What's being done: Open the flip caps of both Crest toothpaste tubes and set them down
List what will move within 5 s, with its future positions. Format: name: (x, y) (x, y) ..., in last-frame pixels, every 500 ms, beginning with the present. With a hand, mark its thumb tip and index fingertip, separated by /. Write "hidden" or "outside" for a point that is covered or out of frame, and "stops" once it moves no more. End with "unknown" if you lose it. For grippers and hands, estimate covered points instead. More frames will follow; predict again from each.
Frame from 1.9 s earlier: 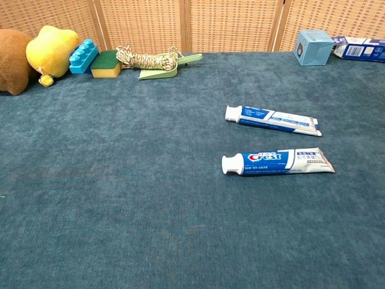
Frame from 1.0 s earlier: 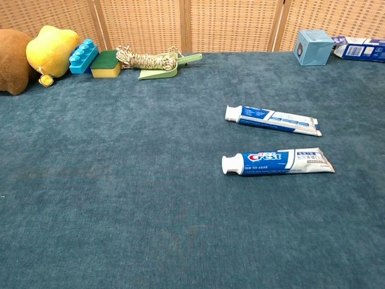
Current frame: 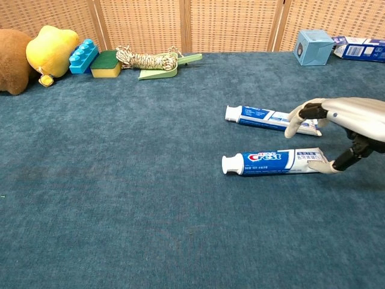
blue and white toothpaste tube with large Crest logo: (277, 163) (277, 163) (277, 163) (277, 165) (281, 165) (289, 158) (294, 143) (291, 133) (277, 132) (263, 133) (256, 134)
left robot hand: outside outside outside outside outside outside outside (35, 114)/(63, 64) (112, 122)/(144, 73) (149, 130)/(180, 87) (170, 123)/(197, 89)
right robot hand: (309, 164)/(288, 136) (300, 171)/(280, 142) (299, 172)/(282, 147) (292, 175)/(280, 152) (290, 173)/(283, 153) (295, 164)/(291, 145) (303, 149)/(300, 130) (305, 141)/(300, 120) (293, 140)/(288, 119) (279, 141)/(271, 121) (274, 141)/(266, 123)

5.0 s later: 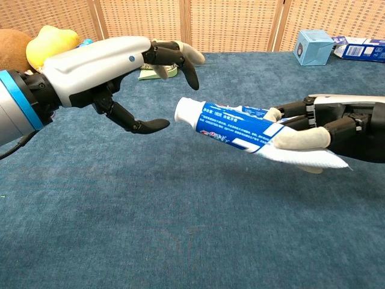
blue and white toothpaste tube with large Crest logo: (256, 134) (250, 132) (240, 138) (238, 141) (240, 144) (245, 151) (248, 159) (247, 167) (256, 163) (294, 162) (293, 182)
left robot hand: (170, 123)/(197, 89) (174, 125)/(202, 89) (175, 124)/(202, 90) (175, 124)/(196, 100) (175, 121)/(190, 103) (173, 115)/(187, 106) (171, 119)/(185, 114) (175, 121)/(190, 119) (170, 106)/(191, 95) (96, 53)/(117, 38) (35, 22)/(56, 6)
right robot hand: (274, 141)/(266, 123) (268, 141)/(262, 122) (258, 148)/(252, 128) (256, 151)/(251, 131) (256, 156)/(253, 135) (258, 165)/(257, 140) (259, 171)/(258, 146) (257, 178)/(255, 151) (265, 173)/(263, 147) (302, 169)/(299, 144) (318, 163)/(297, 151)

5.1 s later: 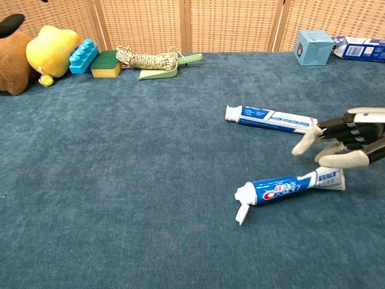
blue and white toothpaste tube with small print: (273, 120) (273, 120) (273, 120) (273, 120) (273, 120) (273, 120) (266, 129) (265, 131) (265, 131) (260, 131) (264, 128)
left robot hand: (24, 17)/(46, 1) (1, 15)/(18, 0) outside outside outside outside outside outside outside outside outside
right robot hand: (320, 161)/(294, 152) (320, 141)/(296, 120) (303, 124)/(287, 91) (287, 123)/(276, 96) (287, 125)/(278, 101) (286, 132)/(278, 110) (281, 140)/(270, 119) (281, 141)/(271, 121) (280, 141)/(273, 122) (273, 138)/(269, 122) (270, 134)/(271, 118)

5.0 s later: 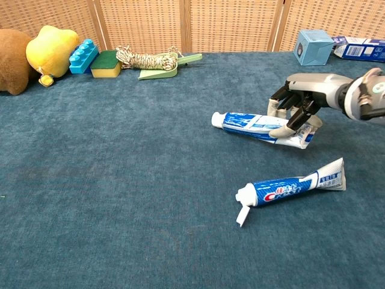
blue and white toothpaste tube with small print: (264, 128) (266, 125) (271, 112) (272, 109) (263, 112) (249, 117) (239, 119) (239, 118) (240, 117) (241, 115) (241, 112)
left robot hand: outside (0, 71)/(19, 47) (48, 77)/(71, 57) (101, 89)/(129, 56) (127, 97)/(154, 62) (152, 102)/(174, 75) (166, 108)/(183, 89) (170, 110)/(181, 91) (172, 109)/(182, 89) (172, 106)/(182, 87) (172, 103)/(180, 84)
right robot hand: (270, 134)/(271, 118) (274, 129)/(277, 115) (284, 113)/(286, 103) (287, 110)/(288, 101) (279, 114)/(280, 102) (266, 120)/(266, 105) (256, 122)/(256, 106) (256, 121)/(255, 106) (258, 120)/(257, 106) (260, 118)/(260, 105) (260, 116)/(262, 104)

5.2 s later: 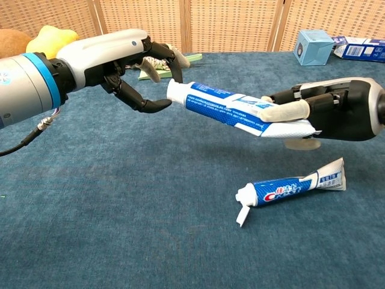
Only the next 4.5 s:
blue and white toothpaste tube with small print: (241, 111) (242, 111) (244, 109) (243, 108) (257, 110) (276, 111) (271, 118) (257, 128) stops
left robot hand: (171, 102)/(179, 82) (167, 99)/(171, 88) (168, 99)/(167, 89) (164, 96)/(167, 83) (117, 66)/(134, 43) (40, 40)/(59, 12) (0, 39)/(18, 11) outside outside outside
right robot hand: (260, 115)/(262, 104) (263, 114)/(266, 103) (263, 114)/(269, 103) (262, 112)/(268, 101) (274, 112)/(280, 100) (291, 114)/(296, 100) (291, 104)/(290, 99) (296, 84)/(287, 88) (332, 80)/(319, 73) (363, 85)/(350, 73)

